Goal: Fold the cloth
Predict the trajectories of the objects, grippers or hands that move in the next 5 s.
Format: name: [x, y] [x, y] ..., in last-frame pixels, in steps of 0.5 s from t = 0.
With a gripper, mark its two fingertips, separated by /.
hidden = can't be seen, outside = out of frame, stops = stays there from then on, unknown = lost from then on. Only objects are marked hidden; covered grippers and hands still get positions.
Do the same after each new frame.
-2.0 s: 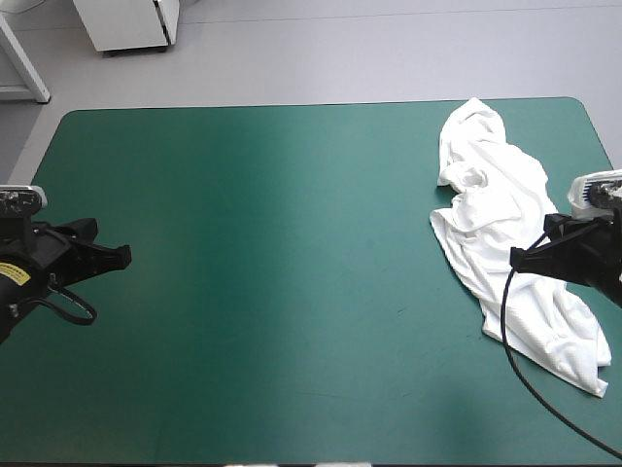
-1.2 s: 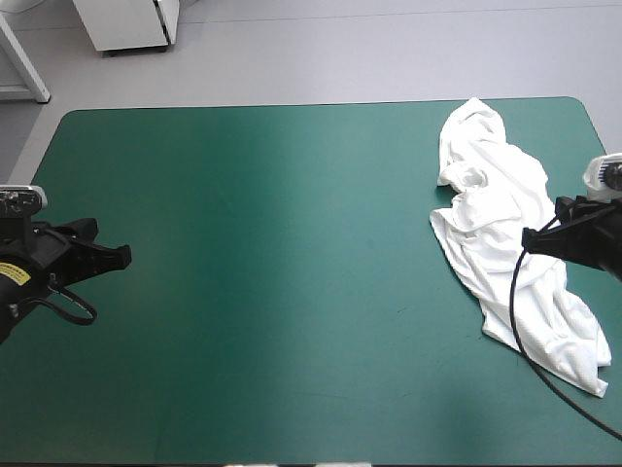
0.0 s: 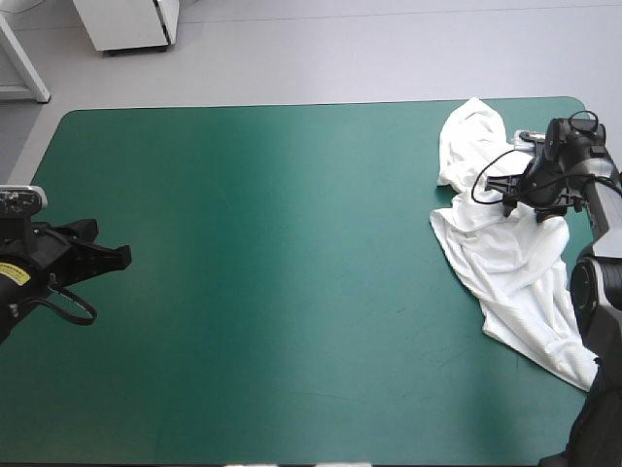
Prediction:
white T-shirt: [514, 248] [507, 249] [408, 252] [296, 318] [280, 329] stops
left gripper: [56, 230]/[95, 225] [56, 230]/[95, 225] [56, 230]/[95, 225] [56, 230]/[95, 225] [56, 230]/[95, 225] [56, 230]/[94, 225] [76, 248]/[112, 248] [109, 268]/[140, 271] [140, 279]/[164, 283] [158, 283]/[175, 286] [177, 287]/[186, 289]
right gripper: [506, 214]/[539, 221] [499, 220]/[512, 221] [365, 233]/[373, 233] [253, 342]/[260, 340] [235, 360]/[261, 343] [301, 255]/[332, 241] [385, 259]/[420, 251] [426, 262]/[462, 258] [429, 262]/[464, 258] [433, 260]/[468, 257] [437, 258]/[472, 255]

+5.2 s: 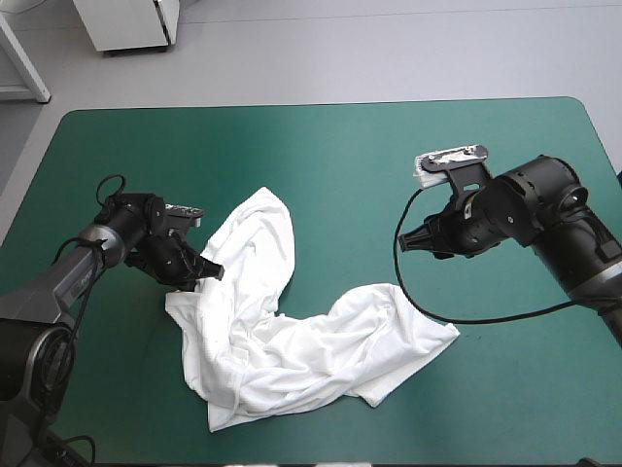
white T-shirt: [280, 329] [280, 329] [280, 329] [280, 327] [287, 265] [303, 179] [317, 173] [303, 220] [317, 266] [323, 271] [323, 272]
left gripper: [186, 289]/[191, 290] [186, 289]/[191, 290] [186, 289]/[191, 290] [188, 286]/[194, 288] [169, 212]/[176, 214] [125, 94]/[132, 96] [64, 19]/[74, 22] outside [178, 82]/[185, 84] [220, 147]/[226, 148] [227, 165]/[242, 165]
right gripper: [439, 257]/[473, 255] [442, 299]/[476, 299] [436, 335]/[455, 335] [430, 327]/[439, 326] [452, 235]/[460, 234] [506, 97]/[516, 97] [583, 12]/[595, 12] outside [481, 102]/[490, 102] [457, 165]/[464, 165] [451, 184]/[468, 185]

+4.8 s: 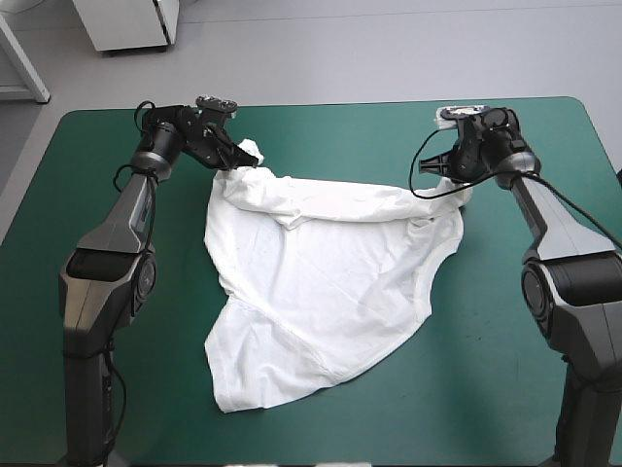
white T-shirt: [323, 272] [323, 272] [331, 265] [334, 266] [334, 273] [334, 274] [335, 273] [336, 272] [336, 272] [338, 271] [342, 266]
left gripper: [228, 168]/[234, 169] [223, 157]/[250, 155] [175, 83]/[208, 86] [183, 165]/[216, 191] [210, 343]/[235, 358] [219, 387]/[241, 399] [227, 385]/[240, 392] [234, 380]/[239, 383] [234, 378]/[240, 381] [237, 371]/[242, 374] [245, 343]/[251, 346]
right gripper: [457, 184]/[464, 184] [446, 182]/[476, 184] [488, 144]/[523, 150] [500, 151]/[536, 158] [512, 151]/[550, 158] [514, 151]/[552, 159] [508, 182]/[543, 188] [499, 220]/[532, 224] [489, 249]/[518, 254] [486, 252]/[510, 256] [493, 241]/[504, 243]

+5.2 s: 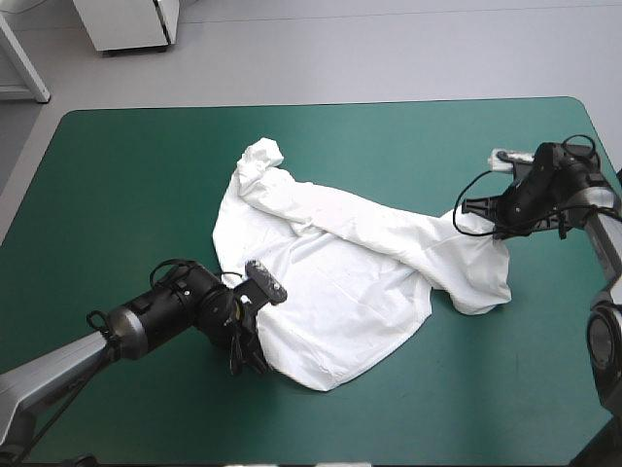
white T-shirt: [344, 265] [375, 220] [350, 154] [344, 160] [347, 205] [343, 248] [343, 255] stops
left gripper: [248, 334]/[254, 337] [238, 213]/[245, 217] [154, 66]/[162, 70] outside outside [224, 117]/[230, 119] [243, 170]/[250, 171] [233, 173]/[252, 173] [205, 81]/[236, 83] [146, 70]/[182, 74] [149, 209]/[182, 220]
right gripper: [496, 237]/[502, 238] [523, 162]/[530, 163] outside outside outside [467, 103]/[474, 105] [449, 151]/[456, 153] [441, 155]/[468, 161] [459, 111]/[489, 117] [482, 144]/[517, 150] [499, 239]/[534, 242]

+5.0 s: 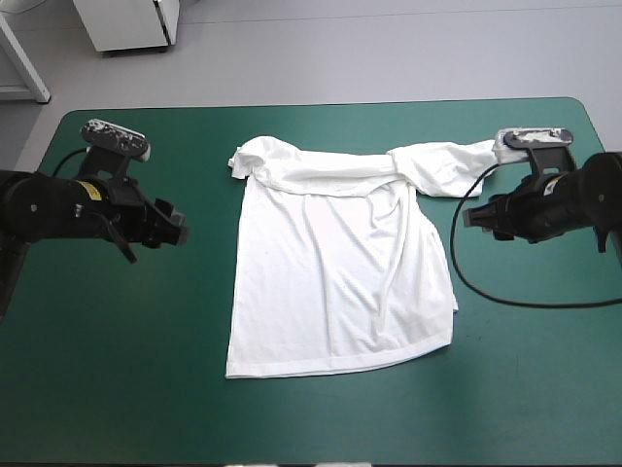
white T-shirt: [343, 255] [343, 255] [343, 255] [343, 255] [343, 255] [343, 255] [343, 255] [347, 217] [349, 161] [349, 115] [348, 146]
left gripper: [148, 205]/[181, 217] [180, 275]/[210, 285] [212, 343]/[238, 352] [242, 364]/[248, 367] [243, 364]/[249, 367] [243, 364]/[249, 367] [244, 364]/[250, 367] [242, 260]/[248, 263] outside outside outside
right gripper: [499, 238]/[534, 241] [503, 244]/[538, 247] [506, 249]/[541, 252] [507, 249]/[541, 252] [483, 259]/[516, 261] [446, 292]/[476, 293] [440, 310]/[453, 309] [436, 246]/[444, 245] outside outside outside

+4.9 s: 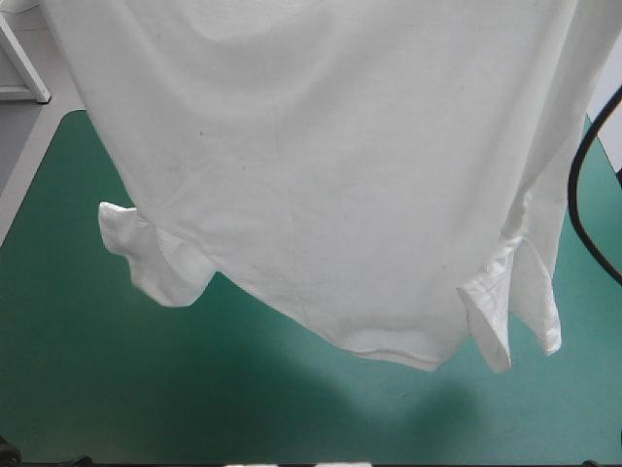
white T-shirt: [345, 136] [371, 216] [359, 246] [357, 268] stops
left gripper: outside outside [245, 81]/[251, 83] [264, 150]/[271, 152] [237, 101]/[256, 105] [209, 52]/[240, 58] [185, 119]/[219, 131] [179, 208]/[213, 224] [228, 301]/[256, 311] [242, 338]/[263, 349] [258, 358]/[263, 361]
right gripper: outside outside [449, 93]/[455, 94] [438, 145]/[445, 146] [451, 119]/[471, 122] [465, 92]/[497, 97] [499, 152]/[537, 157] [528, 210]/[569, 214] stops

